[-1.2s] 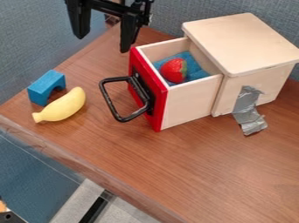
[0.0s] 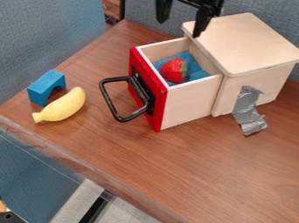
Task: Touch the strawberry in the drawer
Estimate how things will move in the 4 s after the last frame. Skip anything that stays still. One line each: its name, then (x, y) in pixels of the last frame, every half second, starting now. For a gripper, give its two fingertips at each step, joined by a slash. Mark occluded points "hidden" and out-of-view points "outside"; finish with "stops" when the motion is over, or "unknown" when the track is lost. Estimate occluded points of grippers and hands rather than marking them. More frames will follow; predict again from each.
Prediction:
red strawberry: (173, 70) (173, 70) (173, 70) (173, 70) (173, 70) (173, 70) (175, 67) (175, 60) (171, 71)
black robot gripper: (161, 23)/(196, 37) (166, 41)/(197, 57) (168, 54)/(196, 70) (165, 56)/(192, 73) (158, 58)/(184, 75) (155, 64)/(181, 83) (159, 79)/(171, 88) (159, 71)/(167, 76) (156, 60)/(177, 70)

